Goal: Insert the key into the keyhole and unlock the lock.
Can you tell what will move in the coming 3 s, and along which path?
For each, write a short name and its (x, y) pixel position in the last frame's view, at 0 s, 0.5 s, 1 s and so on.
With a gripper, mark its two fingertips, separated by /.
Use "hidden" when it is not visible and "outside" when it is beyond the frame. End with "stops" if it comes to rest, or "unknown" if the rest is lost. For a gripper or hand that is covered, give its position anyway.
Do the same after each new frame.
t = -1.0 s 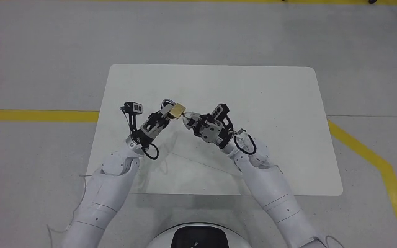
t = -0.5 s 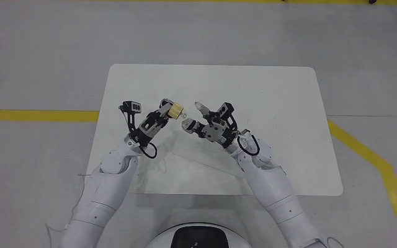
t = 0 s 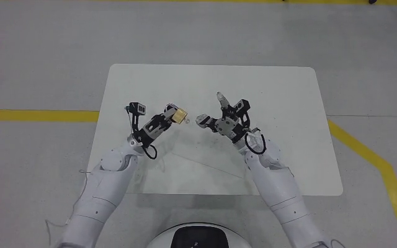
brass padlock: (177, 114) (193, 129) (205, 140) (205, 137) (205, 136) stops
small silver key: (187, 120) (199, 136) (209, 148) (209, 146) (207, 145) (206, 144) (204, 143)
robot's left gripper: (176, 109)/(176, 109) (200, 131)/(200, 131) (205, 134)/(206, 134) (205, 132)/(205, 132) (199, 135)/(213, 135) (171, 109)/(184, 118) (154, 98)/(167, 112)
robot's right gripper: (220, 92)/(197, 118) (258, 87)/(228, 107) stops

